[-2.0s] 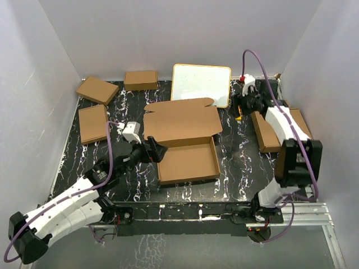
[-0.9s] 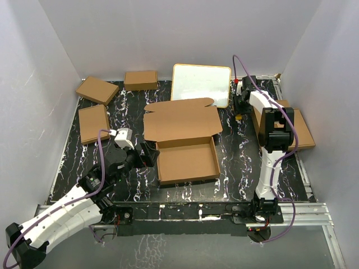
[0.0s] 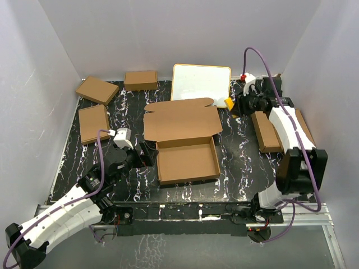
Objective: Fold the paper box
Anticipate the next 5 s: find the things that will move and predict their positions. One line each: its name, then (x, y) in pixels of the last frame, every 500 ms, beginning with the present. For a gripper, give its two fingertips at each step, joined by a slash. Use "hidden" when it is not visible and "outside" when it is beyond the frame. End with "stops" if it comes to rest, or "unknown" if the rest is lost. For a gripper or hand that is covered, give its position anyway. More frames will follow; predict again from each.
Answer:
yellow rectangular block: (232, 107) (207, 133) (199, 145) (191, 158) stops
robot's left gripper: (140, 150)/(157, 150) (136, 148)/(154, 148) (137, 149)/(155, 148) (137, 149)/(155, 148) (137, 148)/(155, 147) (137, 145)/(156, 144) (144, 131)/(163, 133) (137, 113)/(154, 112) (125, 109)/(138, 103) (125, 112)/(136, 105) (124, 109)/(135, 102)
robot's right gripper: (230, 112)/(235, 109) (209, 138)/(210, 134) (199, 160)/(199, 155) (194, 165)/(194, 160) (192, 165)/(194, 154) (197, 152)/(201, 139) (217, 135)/(225, 121) (225, 120)/(236, 112) (228, 109)/(242, 98) (226, 114)/(238, 105) (225, 116)/(237, 107)

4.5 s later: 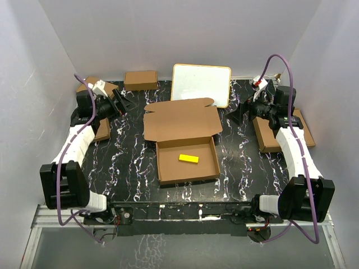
yellow rectangular block: (188, 159) (188, 159) (188, 159) (188, 159) (188, 159) (188, 159) (188, 159) (188, 159) (183, 165) stops
robot's left gripper: (125, 112)/(136, 105) (124, 109)/(135, 101) (123, 108)/(135, 101) (123, 110)/(135, 103) (125, 110)/(135, 103) (142, 121)/(149, 114) (149, 122)/(153, 117) (152, 117)/(152, 117) (149, 117)/(149, 117) (147, 113)/(147, 113) (146, 111)/(146, 111)
robot's right gripper: (226, 114)/(238, 105) (225, 116)/(237, 107) (225, 116)/(237, 107) (225, 117)/(236, 109) (224, 118)/(236, 110) (224, 118)/(235, 110) (224, 118)/(235, 110) (224, 118)/(235, 110) (224, 120)/(235, 112) (224, 116)/(233, 108) (218, 115)/(224, 109)

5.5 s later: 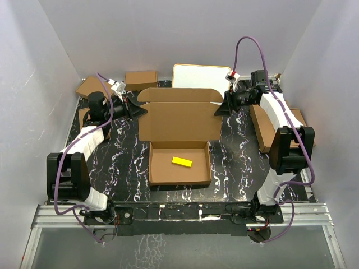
brown cardboard box with hinged lid: (180, 134) (181, 135) (184, 134) (188, 131) (190, 126) (190, 126) (190, 124) (188, 120) (186, 115) (186, 118) (186, 121)
yellow rectangular block: (182, 162) (183, 162) (187, 160) (193, 157) (194, 150) (195, 149) (194, 147) (191, 142) (189, 137) (188, 139) (189, 142)
robot's left gripper: (147, 110)/(147, 111) (147, 112)/(148, 112) (148, 111)/(149, 113) (150, 112)/(151, 112) (155, 105)/(155, 105) (157, 103)/(157, 103) (157, 104)/(158, 104) (157, 103)/(158, 103) (156, 95)/(157, 95) (154, 96)/(155, 96) (156, 101)/(156, 101)
robot's right gripper: (214, 114)/(219, 109) (216, 112)/(217, 111) (218, 110)/(219, 110) (220, 108)/(220, 107) (221, 102)/(221, 101) (219, 102)/(220, 101) (219, 102)/(219, 102) (217, 102)/(218, 102) (215, 95)/(215, 94) (213, 97)/(214, 97) (214, 101)/(215, 101)

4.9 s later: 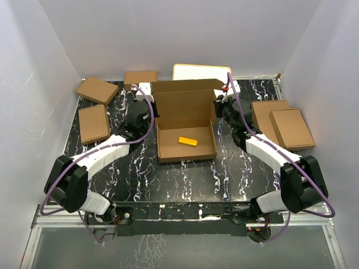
brown cardboard box with hinged lid: (186, 120) (188, 125) (188, 129) (188, 132) (188, 135) (188, 135) (187, 136) (189, 141) (190, 146) (188, 151) (187, 152)
yellow rectangular block: (188, 141) (190, 146) (191, 149) (190, 150) (190, 150) (190, 150) (188, 143) (189, 140) (188, 140) (183, 141) (181, 141)
robot's left gripper: (155, 101)/(156, 101) (156, 107)/(157, 107) (155, 113)/(156, 113) (156, 114)/(157, 114) (157, 119)/(158, 118) (158, 119)/(158, 119) (158, 124)/(159, 124) (161, 133)/(162, 133) (162, 139)/(165, 139) (157, 146)/(168, 148) (157, 145)/(168, 152)
robot's right gripper: (214, 101)/(215, 100) (215, 104)/(216, 104) (215, 109)/(216, 108) (216, 114)/(217, 114) (217, 118)/(218, 117) (216, 118)/(217, 117) (215, 125)/(216, 124) (217, 132)/(219, 132) (218, 135)/(220, 134) (215, 136)/(217, 136) (214, 137)/(216, 137)

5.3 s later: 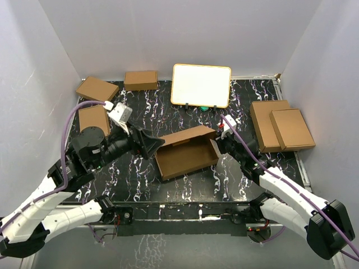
brown cardboard box with hinged lid: (187, 152) (186, 153) (186, 153) (186, 153) (186, 152) (188, 151) (189, 152) (191, 154) stops
robot's left gripper: (153, 132)/(165, 139) (160, 118)/(179, 124) (158, 118)/(174, 120) (167, 129)/(178, 128) (169, 144)/(177, 143) (169, 145)/(177, 145) (170, 146)/(177, 145) (172, 152)/(176, 151) (173, 154)/(176, 154) (173, 154)/(176, 153) (176, 163)/(179, 163)
robot's right gripper: (215, 137)/(216, 137) (215, 138)/(216, 137) (215, 139)/(216, 138) (215, 140)/(216, 139) (215, 143)/(219, 141) (221, 152)/(229, 141) (226, 171)/(225, 155) (211, 150)/(212, 149) (208, 150)/(208, 150) (208, 151)/(209, 150) (209, 147)/(210, 145)

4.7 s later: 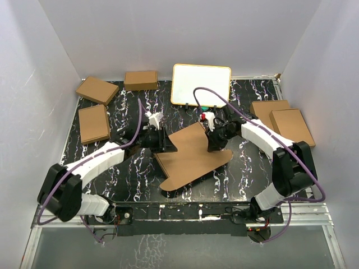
brown cardboard box with hinged lid: (192, 156) (192, 156) (192, 156) (192, 156) (192, 156) (193, 154) (194, 153) (194, 152) (194, 152) (194, 149) (194, 147)
robot's left gripper: (174, 151)/(177, 150) (175, 167)/(178, 167) (171, 161)/(177, 160) (157, 158)/(171, 156) (156, 169)/(169, 164) (160, 170)/(172, 163) (161, 168)/(171, 160) (165, 165)/(174, 156) (167, 162)/(174, 153) (168, 157)/(173, 150) (167, 151)/(172, 142)
robot's right gripper: (208, 150)/(209, 149) (211, 148)/(212, 147) (214, 144)/(217, 140) (212, 143)/(217, 141) (214, 143)/(216, 142) (216, 142)/(217, 142) (218, 141)/(219, 141) (218, 141)/(219, 141) (218, 141)/(219, 141) (219, 138)/(223, 139) (223, 128)/(229, 120)

